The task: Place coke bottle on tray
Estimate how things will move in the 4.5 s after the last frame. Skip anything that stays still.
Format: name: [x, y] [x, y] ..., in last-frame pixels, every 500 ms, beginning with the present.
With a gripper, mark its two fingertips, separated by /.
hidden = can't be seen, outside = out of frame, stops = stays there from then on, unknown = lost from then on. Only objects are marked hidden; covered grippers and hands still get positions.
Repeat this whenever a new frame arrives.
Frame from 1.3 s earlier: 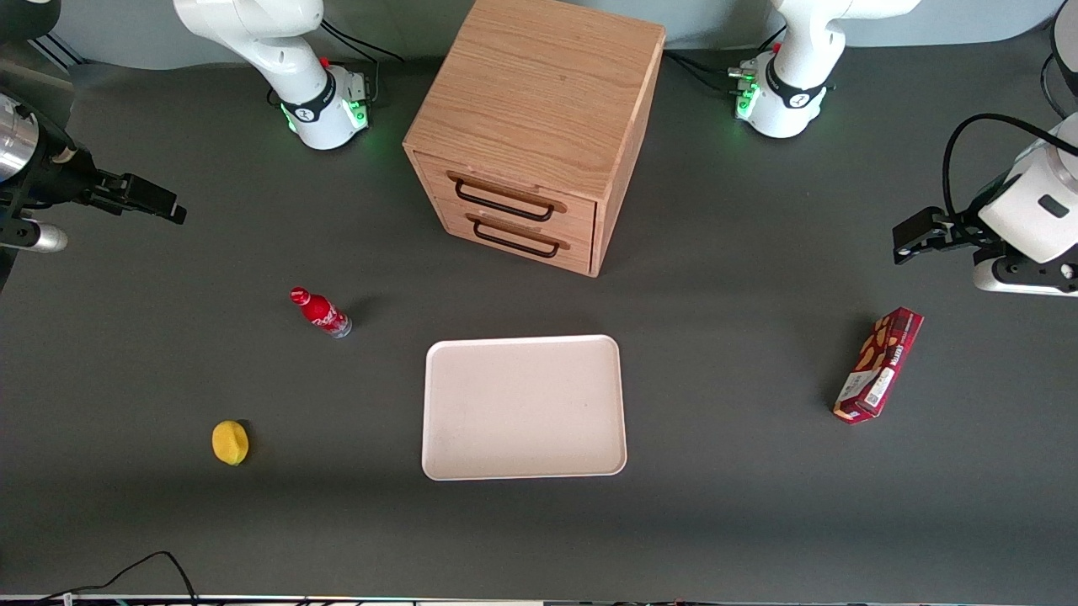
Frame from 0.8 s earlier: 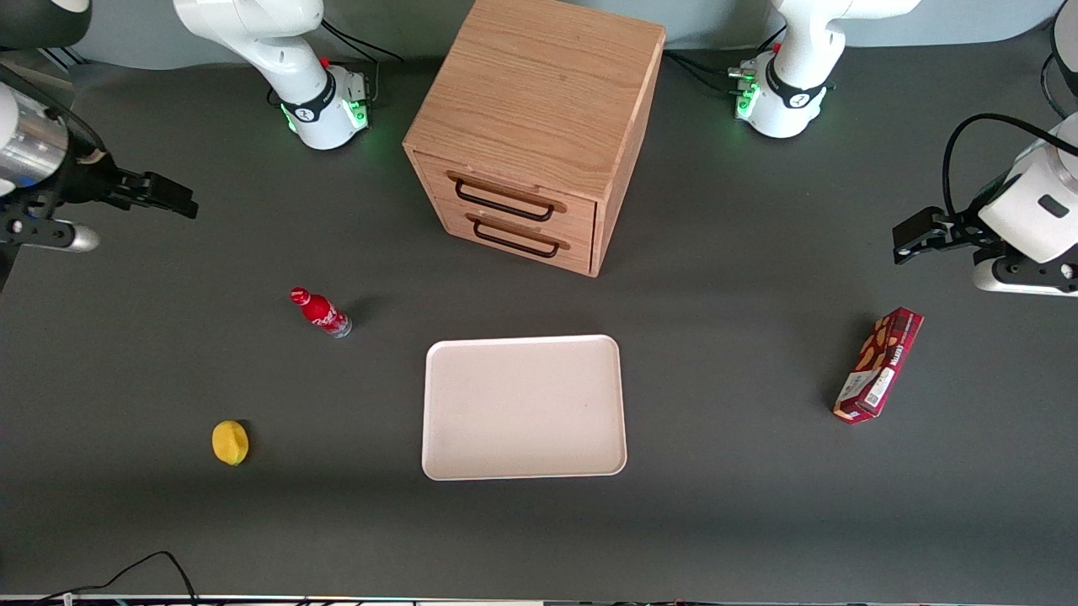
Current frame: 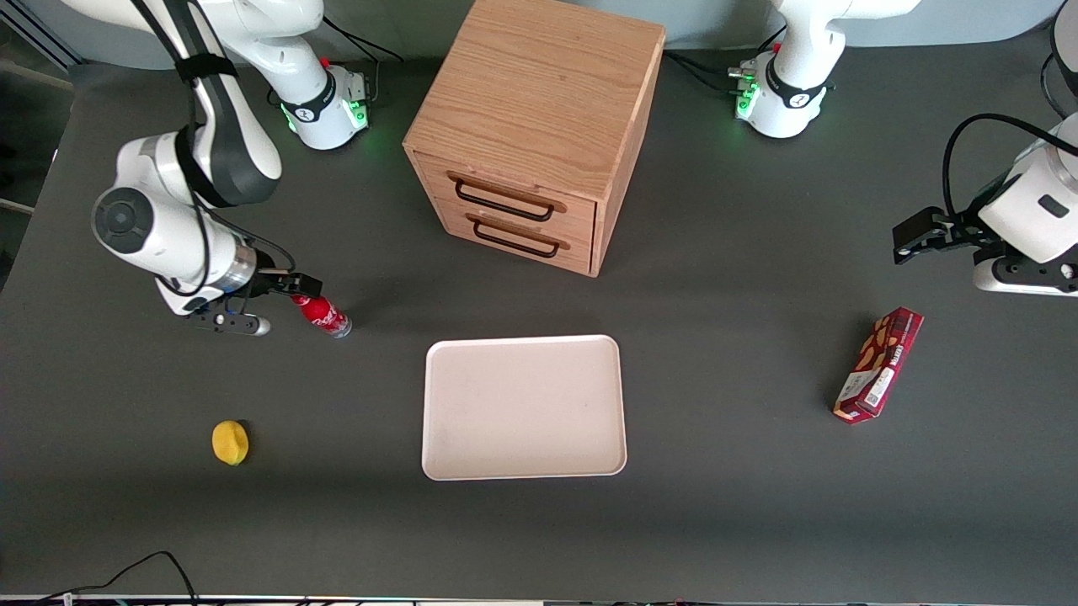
red coke bottle: [322, 313] [322, 313] [321, 313] [291, 302] [350, 355] [410, 407] [438, 433] stops
gripper: [271, 290]/[317, 296] [282, 297]/[322, 301] [296, 299]/[312, 301] [254, 282]/[272, 284] [254, 282]/[274, 286] [391, 394]/[406, 404] [413, 416]/[426, 426] [369, 395]/[414, 424] [182, 255]/[249, 274] [108, 207]/[172, 220]

